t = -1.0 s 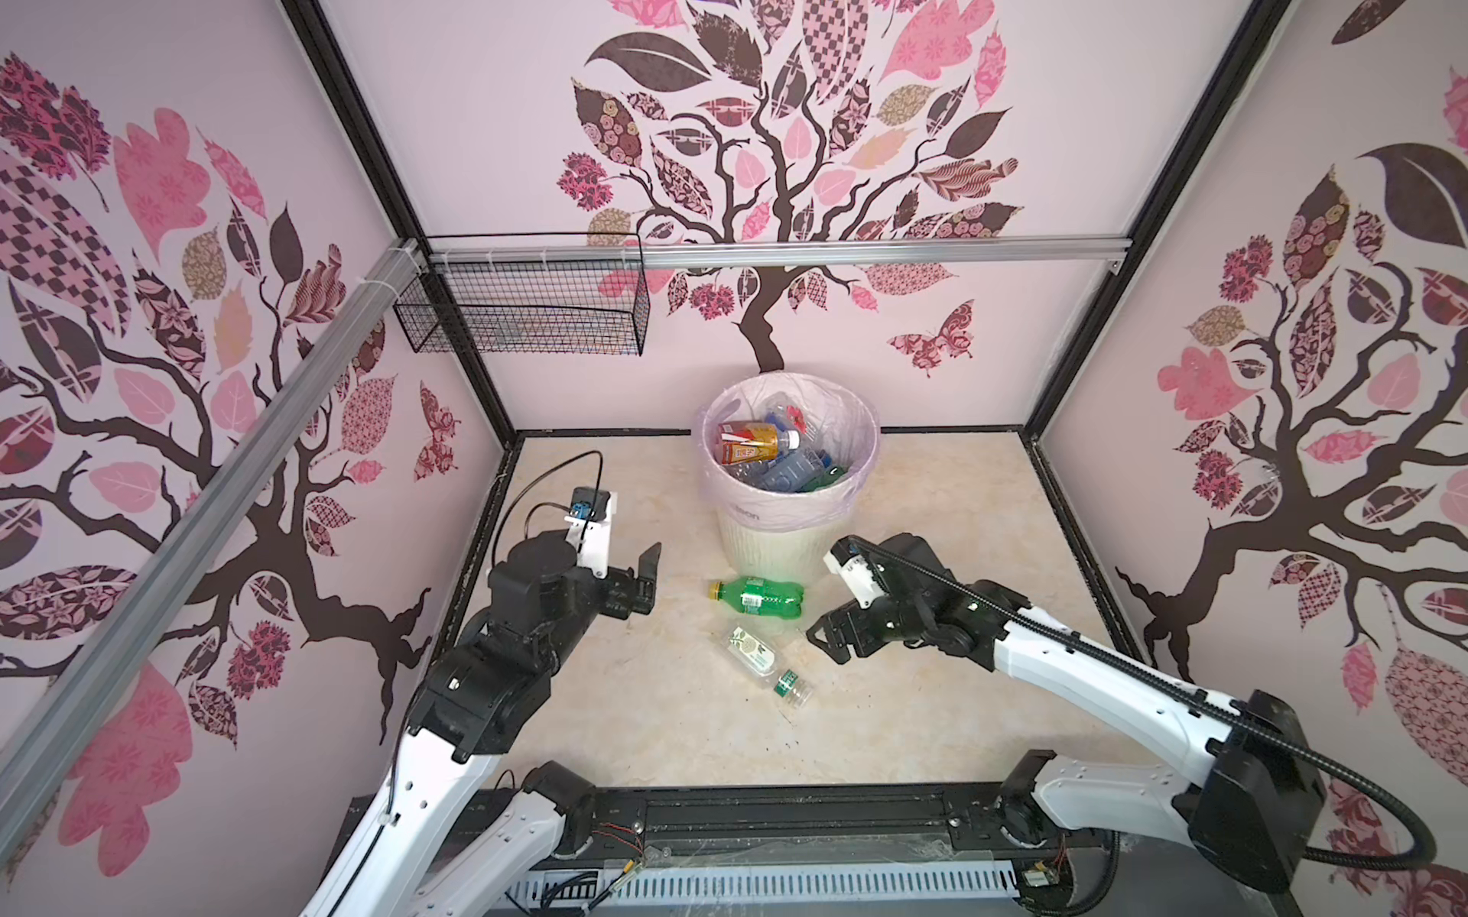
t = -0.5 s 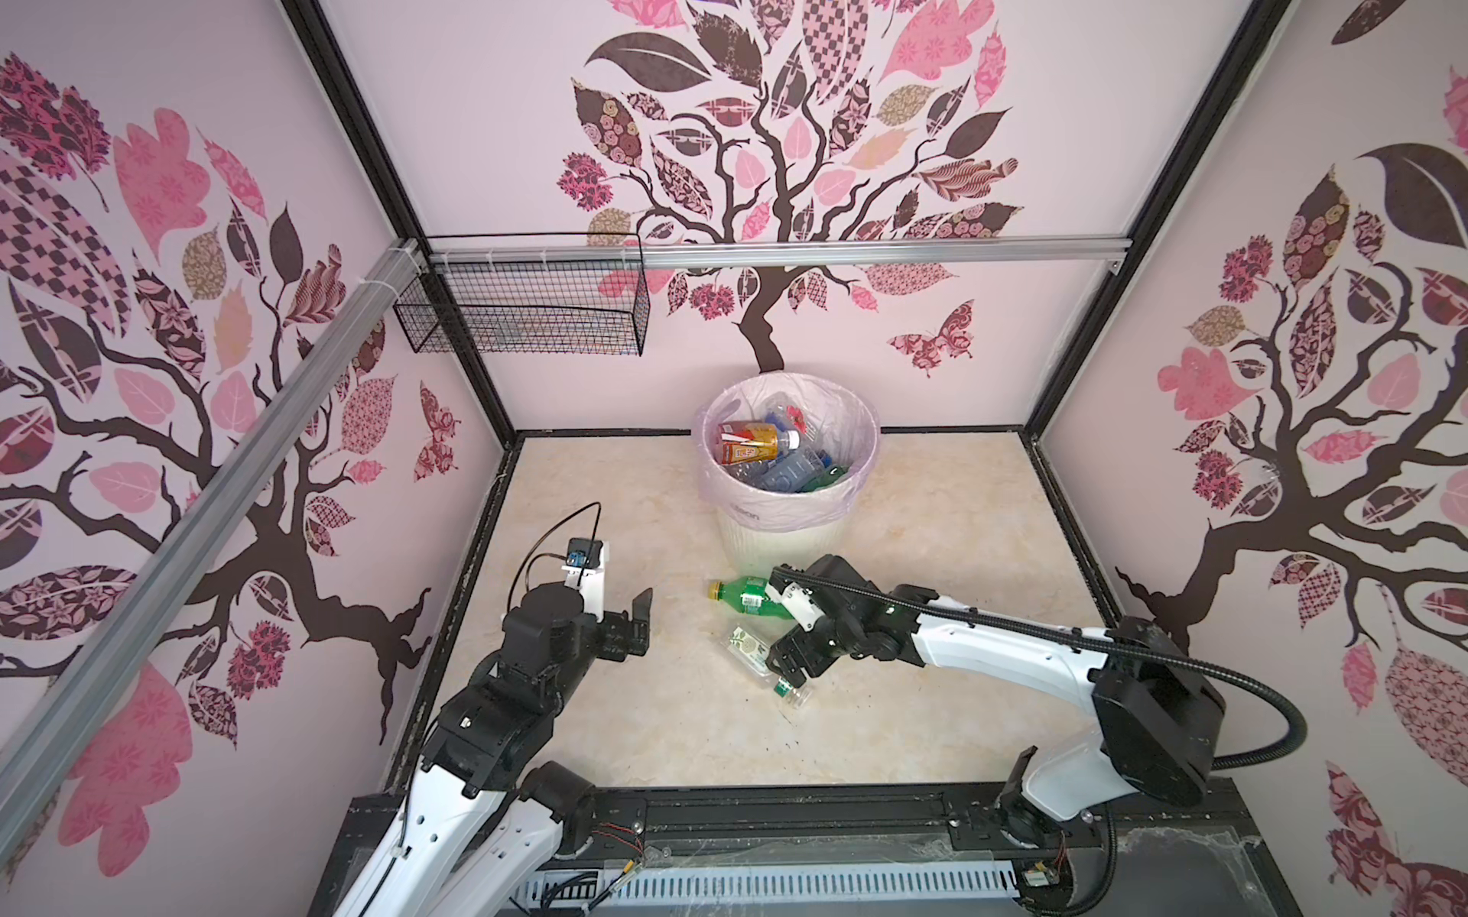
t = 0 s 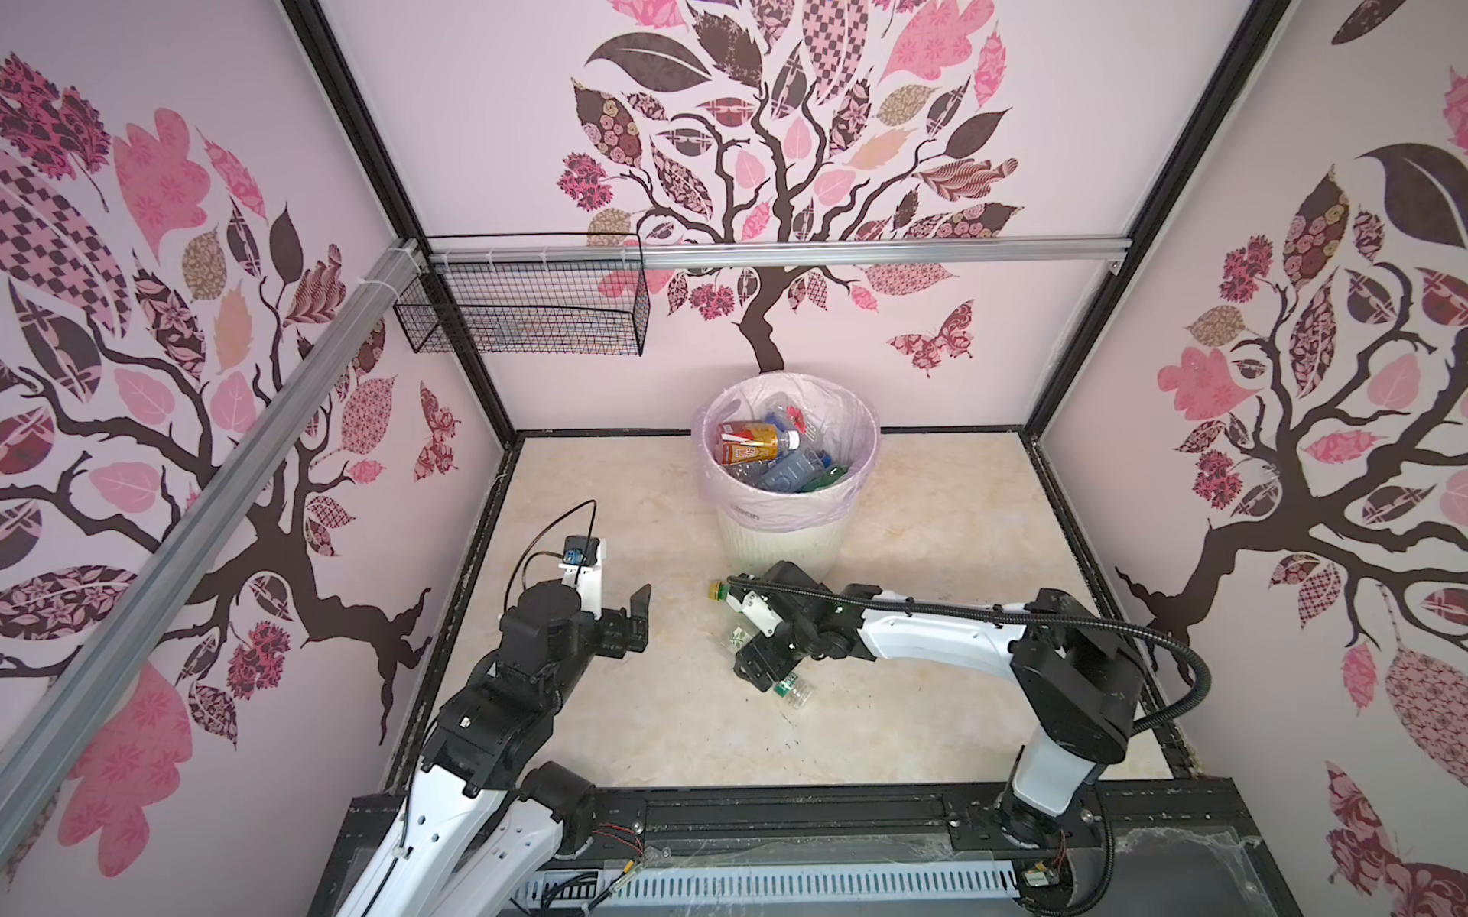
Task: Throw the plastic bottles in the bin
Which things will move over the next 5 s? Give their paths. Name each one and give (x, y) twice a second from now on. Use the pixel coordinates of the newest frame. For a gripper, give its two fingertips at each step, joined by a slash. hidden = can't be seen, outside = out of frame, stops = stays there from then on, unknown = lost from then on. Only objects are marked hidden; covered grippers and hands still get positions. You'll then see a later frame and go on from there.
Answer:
clear plastic bottle: (766, 663) (772, 665) (795, 651) (840, 604) (873, 458) (821, 424) stops
green plastic bottle: (759, 596) (759, 596) (759, 596) (759, 596) (759, 596) (759, 596) (759, 596) (759, 596) (759, 596) (769, 604) (793, 633)
left gripper: (649, 585)/(642, 626) (642, 575)/(635, 614) (637, 566)/(630, 604) (640, 562)/(633, 601) (645, 564)/(638, 603) (659, 570)/(647, 609) (697, 588)/(676, 624) (729, 601)/(703, 635) (758, 605)/(726, 627) (769, 615)/(739, 634) (785, 633)/(755, 653)
right gripper: (736, 665)/(764, 690) (739, 661)/(765, 683) (766, 647)/(796, 672) (817, 599)/(850, 636) (848, 447)/(871, 488) (811, 411)/(829, 449) (889, 465)/(904, 515) (904, 555)/(909, 596) (908, 585)/(910, 624) stops

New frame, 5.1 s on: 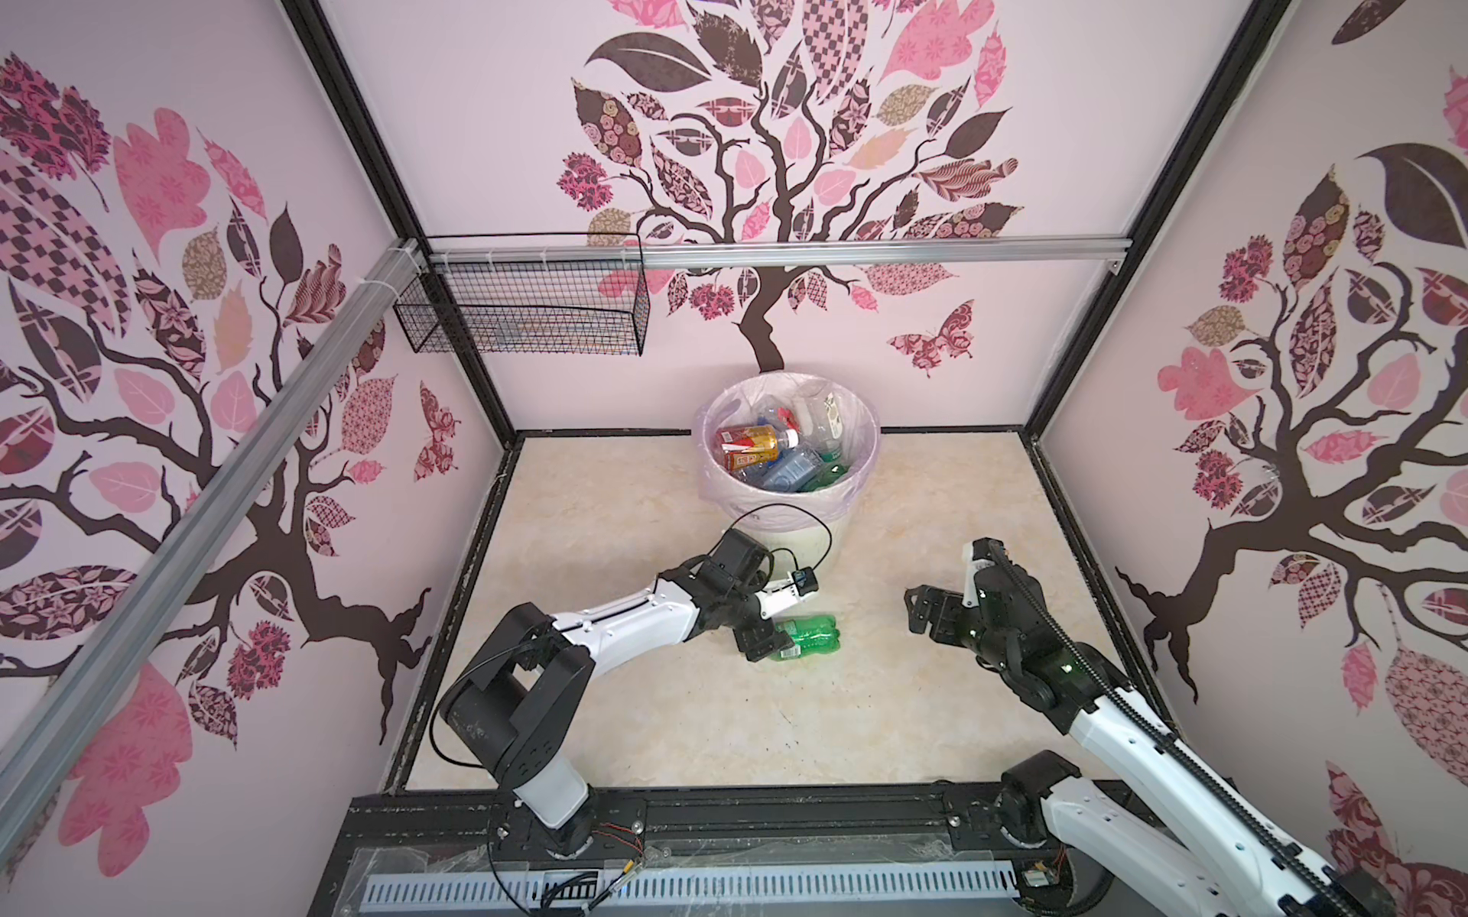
green plastic bottle: (796, 637) (800, 642) (799, 637) (783, 601) (747, 499) (762, 433) (806, 470) stops
left gripper: (787, 635)/(757, 656) (802, 654)/(770, 673) (809, 647)/(776, 665) (792, 619)/(758, 637) (761, 526)/(727, 548) (767, 450)/(739, 479) (742, 469)/(726, 507) (644, 497)/(637, 536) (614, 532)/(609, 563) (617, 546)/(612, 576) (617, 548)/(612, 578)
right gripper: (908, 589)/(911, 628) (908, 589)/(911, 628) (908, 589)/(910, 628) (904, 591)/(906, 630) (897, 593)/(900, 632) (893, 595)/(898, 634) (894, 581)/(900, 620) (903, 548)/(905, 585) (936, 540)/(929, 571) (941, 555)/(932, 585) (940, 557)/(931, 587)

